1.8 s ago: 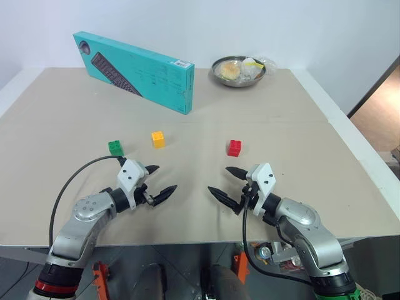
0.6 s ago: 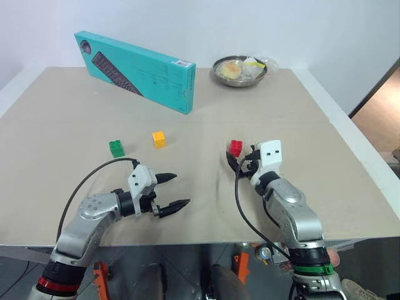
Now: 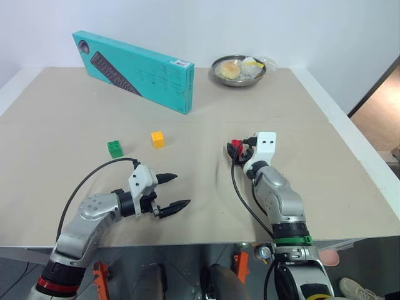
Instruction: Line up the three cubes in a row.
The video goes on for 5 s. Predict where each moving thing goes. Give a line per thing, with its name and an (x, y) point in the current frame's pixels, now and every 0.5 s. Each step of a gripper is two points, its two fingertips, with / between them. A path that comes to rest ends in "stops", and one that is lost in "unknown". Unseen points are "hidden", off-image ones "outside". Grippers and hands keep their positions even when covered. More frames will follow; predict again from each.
red cube: (237, 148) (225, 146) (208, 164) (203, 177) (207, 180) stops
left gripper: (178, 176)/(191, 200) (174, 178)/(188, 202) (171, 179)/(185, 203) (167, 179)/(182, 202) (166, 178)/(181, 201) (149, 165)/(168, 183) (132, 143)/(155, 154) (110, 130)/(140, 133) (95, 136)/(126, 135) (98, 146)/(120, 144) (111, 151)/(124, 151)
right gripper: (244, 141)/(227, 143) (228, 141)/(215, 144) (207, 158)/(200, 169) (200, 170)/(197, 185) (200, 170)/(200, 191) (196, 150)/(193, 176) (196, 136)/(188, 162) (199, 137)/(189, 163) (200, 138)/(190, 165) (201, 139)/(191, 166) (203, 142)/(193, 169)

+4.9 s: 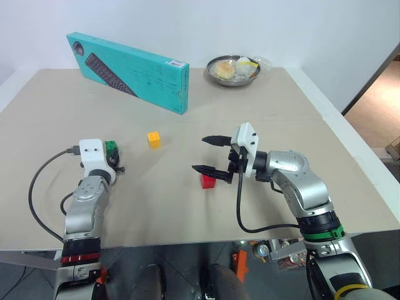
green cube: (111, 149) (146, 166) (182, 182) (180, 185) stops
yellow cube: (154, 140) (154, 140) (154, 140) (154, 140) (154, 140) (154, 140) (154, 140) (154, 140) (155, 140) (158, 140) (153, 152)
left gripper: (103, 149)/(117, 148) (141, 162)/(150, 167) (179, 174)/(184, 187) (178, 178)/(182, 190) (177, 168)/(181, 192) (161, 149)/(172, 170) (141, 129)/(161, 142) (145, 128)/(165, 138) (150, 131)/(169, 139) (155, 134)/(170, 139) (153, 146)/(165, 153)
right gripper: (201, 139)/(191, 166) (208, 150)/(201, 179) (215, 161)/(211, 192) (217, 163)/(212, 193) (217, 163)/(212, 193) (217, 161)/(211, 191) (217, 159)/(211, 188) (218, 159)/(212, 188) (219, 153)/(211, 181) (221, 139)/(210, 162) (220, 140)/(208, 164)

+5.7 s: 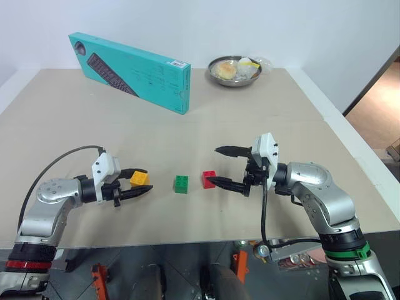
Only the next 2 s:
yellow cube: (140, 180) (147, 177) (152, 181) stops
left gripper: (148, 172)/(153, 186) (155, 169)/(160, 183) (159, 171)/(166, 184) (159, 171)/(168, 184) (154, 171)/(168, 193)

